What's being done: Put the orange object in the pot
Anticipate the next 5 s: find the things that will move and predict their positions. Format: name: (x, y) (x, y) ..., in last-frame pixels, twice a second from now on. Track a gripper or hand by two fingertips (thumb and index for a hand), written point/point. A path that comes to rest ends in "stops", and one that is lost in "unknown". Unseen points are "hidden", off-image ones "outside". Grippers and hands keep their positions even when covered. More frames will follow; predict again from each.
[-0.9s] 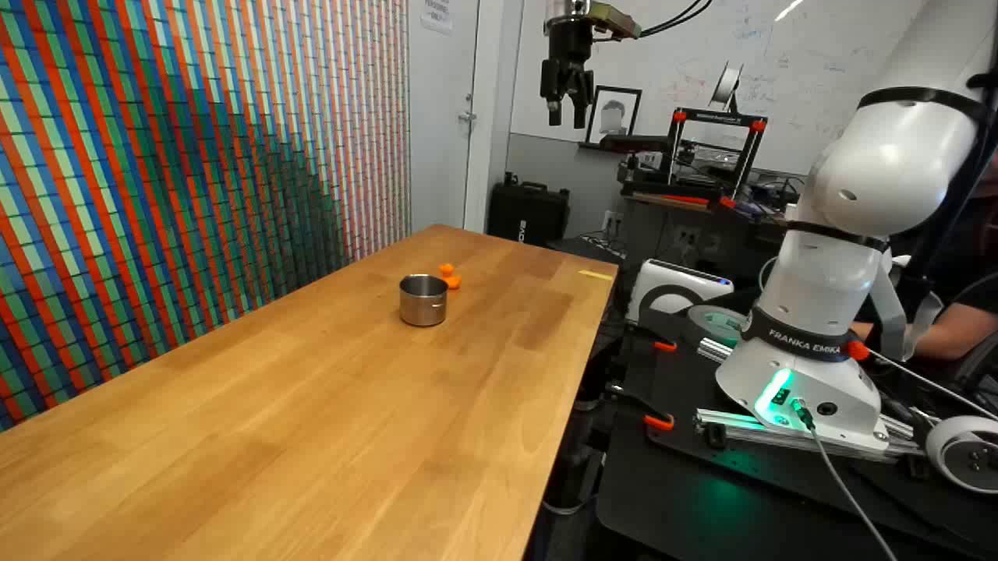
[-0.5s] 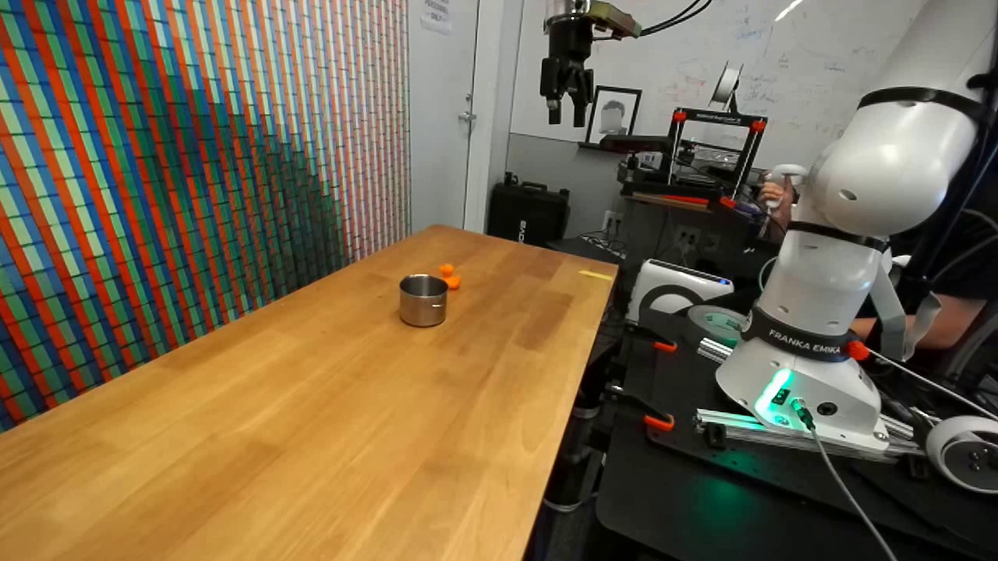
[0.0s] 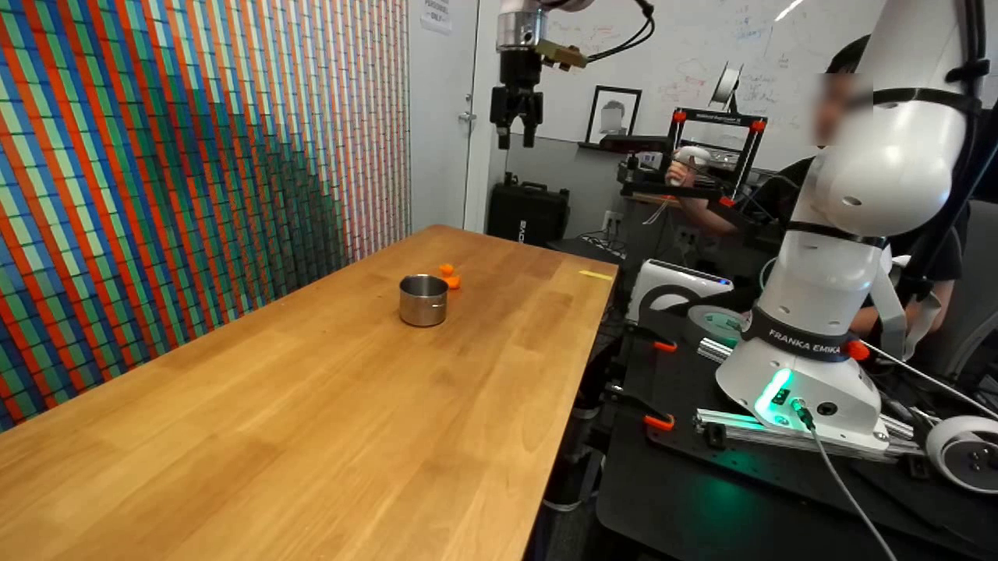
orange rubber duck: (449, 277) (449, 277) (449, 277) (449, 277) (449, 277) (448, 276) (441, 259) (429, 241) (426, 241) (425, 260) hidden
white handheld VR controller: (688, 164) (660, 189) (650, 213) (647, 226) (645, 234) (648, 220) (659, 192) (667, 184) (660, 201) (645, 208) (658, 173)
human hand: (686, 162)/(671, 165) (660, 182)/(646, 187) (651, 205)/(637, 210) (646, 219)/(632, 224) (643, 228)/(629, 232) (647, 212)/(633, 216) (659, 185)/(644, 191) (667, 180)/(650, 187) (659, 196)/(642, 201) (646, 201)/(631, 204) (658, 169)/(642, 175)
gripper: (528, 147)/(506, 150) (469, 196)/(447, 204) (465, 231)/(445, 242) (462, 245)/(443, 258) (458, 269)/(448, 279) (457, 275)/(452, 280) (447, 260)/(442, 264) (435, 235)/(430, 238) (434, 241)/(428, 242) (435, 262)/(429, 264) (423, 269)/(409, 274)

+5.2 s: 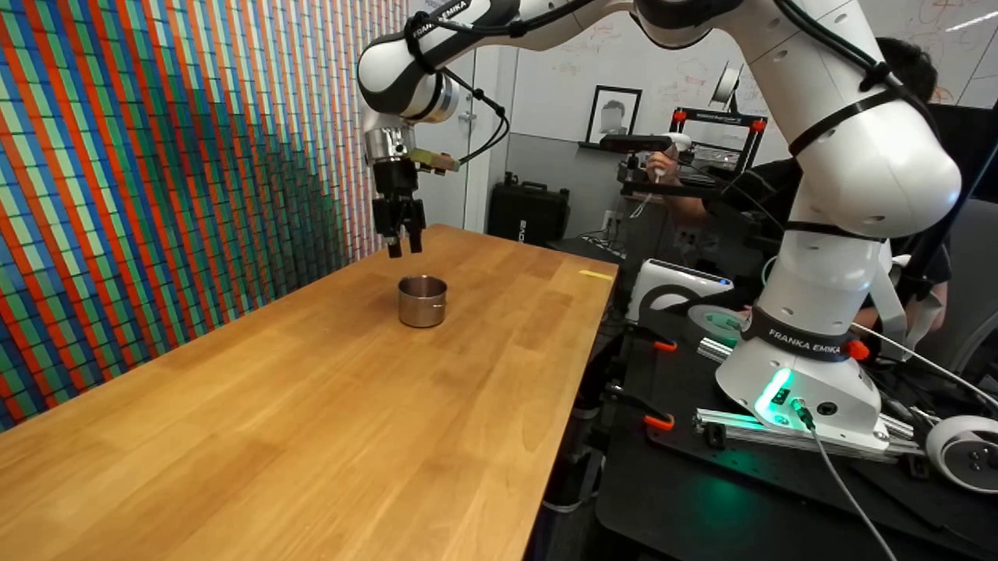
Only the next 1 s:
white handheld VR controller: (669, 153) (702, 121) (709, 129)
human hand: (667, 151)/(650, 157) (704, 113)/(686, 110) (709, 120)/(689, 123)
gripper: (417, 252)/(399, 258) (416, 172)/(396, 174) (441, 123)/(421, 122)

